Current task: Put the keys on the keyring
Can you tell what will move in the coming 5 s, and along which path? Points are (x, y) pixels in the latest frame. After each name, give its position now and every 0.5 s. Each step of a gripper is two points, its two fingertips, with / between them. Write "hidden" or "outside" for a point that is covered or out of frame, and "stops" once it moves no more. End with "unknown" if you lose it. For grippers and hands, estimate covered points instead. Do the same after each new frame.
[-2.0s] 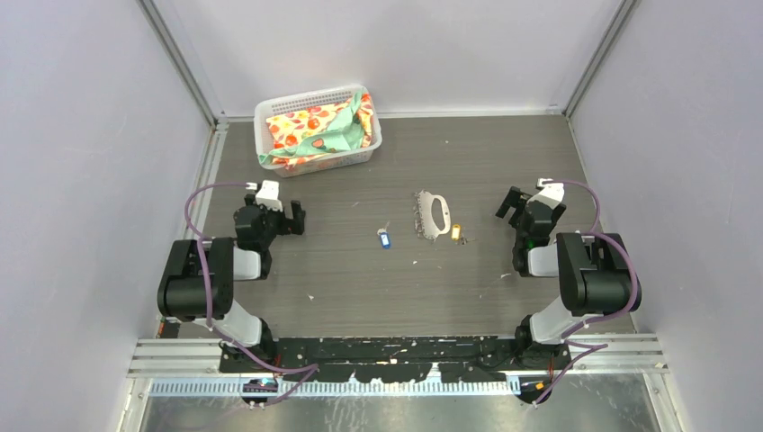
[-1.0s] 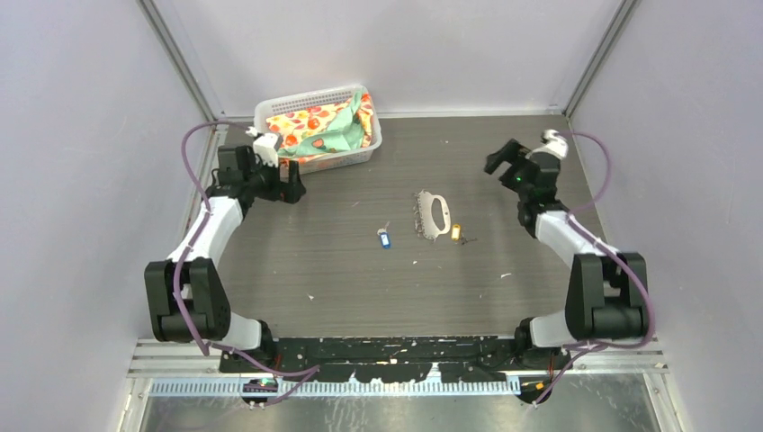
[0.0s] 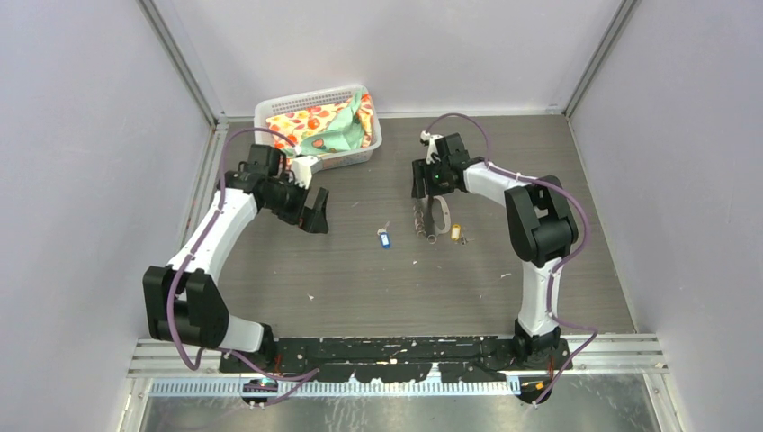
metal plate with keyrings: (433, 216) (433, 216) (433, 217) (434, 218) (434, 220) (434, 220) (434, 220) (436, 218) (421, 221) (381, 253) (349, 278)
robot's left gripper: (301, 218)/(327, 229) (305, 221)/(327, 233) (307, 223)/(326, 234) (308, 223)/(324, 233) (312, 213)/(324, 223) (318, 209)/(330, 228) (317, 219)/(327, 239) (317, 219)/(327, 238) (322, 223)/(330, 242) (341, 220)/(346, 238) (353, 242)/(354, 254)
robot's right gripper: (414, 196)/(430, 193) (417, 192)/(426, 190) (416, 189)/(427, 187) (418, 189)/(419, 189) (404, 187)/(404, 187) (405, 193)/(422, 187) (409, 195)/(421, 189) (415, 196)/(415, 195) (400, 200)/(400, 200) (368, 226)/(368, 226) (355, 254)/(355, 254)

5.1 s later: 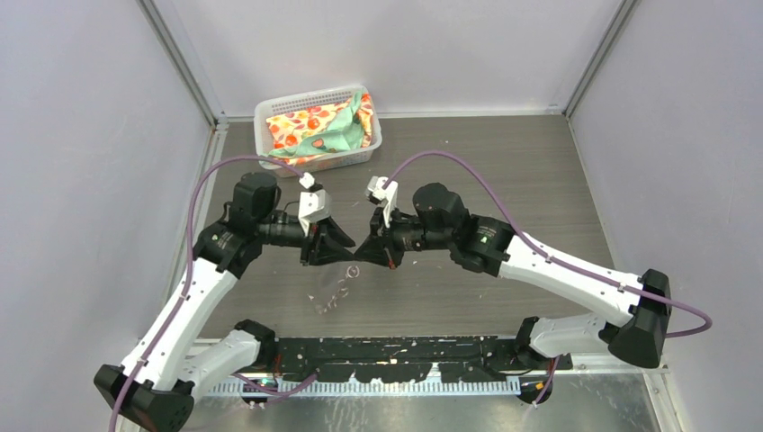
metal plate with keyrings: (342, 283) (361, 251) (347, 288) (346, 282) (349, 276) (354, 270) (364, 263) (366, 265) (365, 266) (365, 264) (364, 226)
robot's right gripper: (355, 256)/(355, 256) (352, 257)/(352, 257) (350, 259)/(350, 259) (347, 257)/(347, 257) (379, 267)/(382, 246) (362, 264)/(364, 249) (360, 259)/(362, 246) (359, 247)/(359, 247) (372, 262)/(377, 237) (359, 254)/(361, 245) (361, 246)/(361, 246)

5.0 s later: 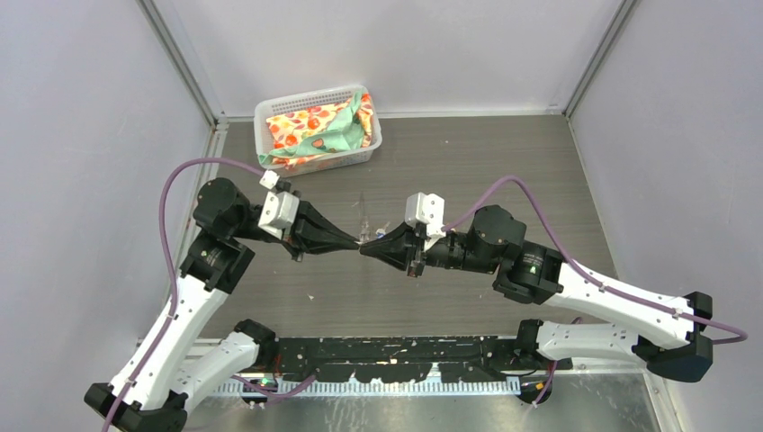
metal plate with keyrings: (364, 224) (361, 256) (362, 260) (362, 263) (352, 290) (363, 280) (361, 267) (365, 263) (365, 258) (359, 248) (368, 243)
robot's left gripper: (359, 244)/(359, 245) (351, 235)/(350, 246) (354, 242)/(351, 253) (354, 254)/(351, 263) (353, 255)/(351, 262) (353, 256)/(353, 257) (352, 257)/(351, 262) (353, 259)/(352, 259) (359, 227)/(359, 227) (359, 213)/(359, 213) (360, 216)/(360, 217)
robot's right gripper: (361, 246)/(361, 246) (367, 243)/(367, 243) (367, 266)/(367, 266) (363, 269)/(363, 269) (359, 266)/(359, 266) (355, 266)/(355, 266) (354, 265)/(354, 265) (354, 264)/(354, 259) (375, 237)/(385, 215) (365, 229)/(373, 210) (360, 222)/(361, 220)

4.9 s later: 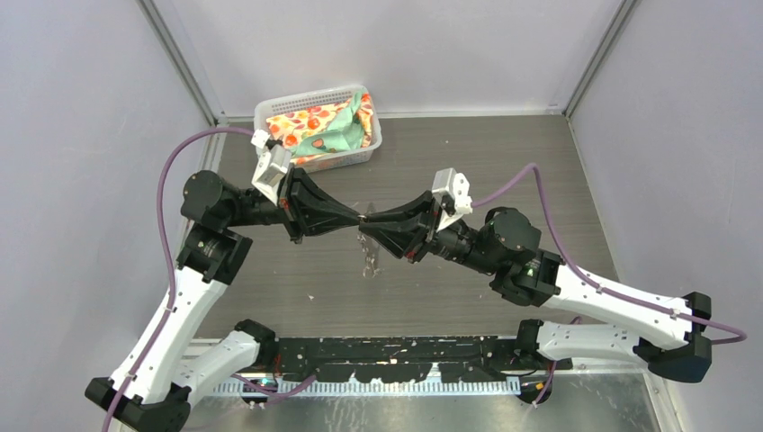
metal plate with keyrings: (370, 242) (368, 245) (368, 247) (360, 266) (360, 277) (366, 280) (363, 279) (360, 294) (358, 299) (350, 303) (350, 309)
robot's left gripper: (359, 216)/(359, 217) (360, 224)/(359, 224) (359, 226)/(356, 244) (360, 238)/(358, 247) (356, 249)/(356, 250) (358, 259)/(358, 259) (350, 266)/(350, 267) (349, 268)/(349, 269) (350, 276)/(350, 276) (349, 281)/(349, 282) (346, 287)/(346, 288)
robot's right gripper: (360, 224)/(363, 217) (365, 225)/(365, 225) (372, 230)/(372, 230) (362, 242)/(362, 242) (359, 249)/(359, 249) (362, 256)/(369, 236) (413, 245)/(421, 215) (395, 237)/(410, 206) (399, 200)/(420, 191) (381, 235)/(395, 218) (375, 242)/(381, 231)

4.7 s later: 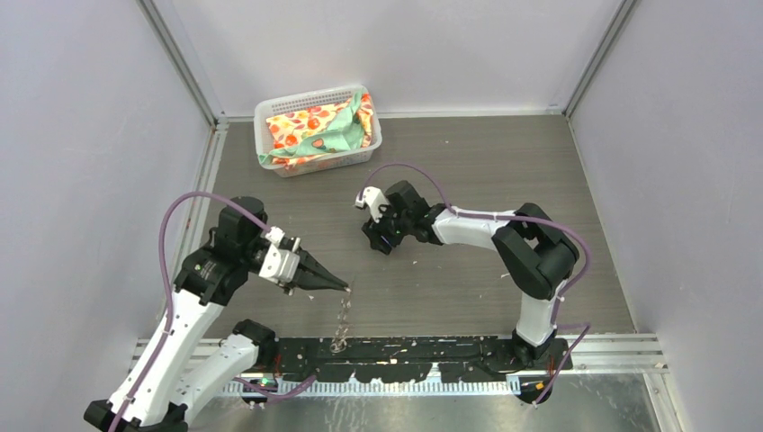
metal plate with keyrings: (346, 314) (354, 305) (362, 297) (364, 292) (364, 291) (358, 293) (358, 293) (364, 289) (361, 290) (359, 294) (357, 297)
robot's right gripper: (374, 246)/(382, 230) (376, 242)/(381, 232) (380, 236)/(380, 236) (376, 217)/(376, 217) (394, 213)/(394, 213) (410, 231)/(410, 231) (406, 246)/(406, 246) (400, 254)/(400, 244) (403, 230)/(417, 212) (375, 245)/(383, 227) (372, 246)/(376, 232)

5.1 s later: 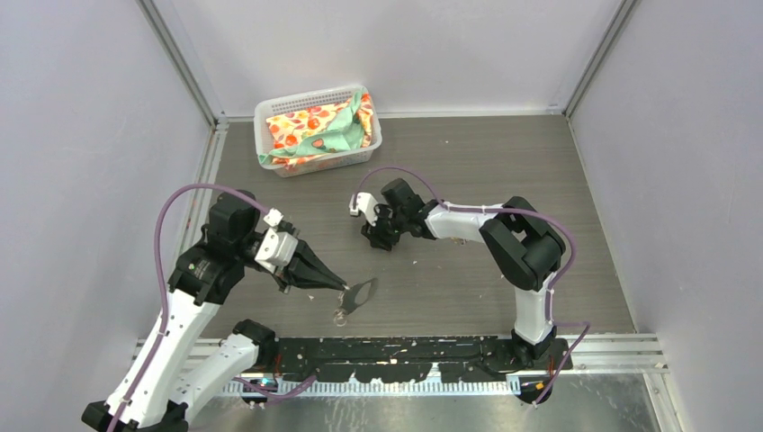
robot's right gripper: (372, 245)/(376, 233) (374, 240)/(374, 240) (372, 234)/(375, 226) (358, 235)/(364, 223) (363, 235)/(368, 227) (364, 234)/(370, 227) (376, 243)/(382, 232) (380, 241)/(381, 232) (374, 241)/(374, 239) (372, 240)/(372, 240) (371, 228)/(371, 227)

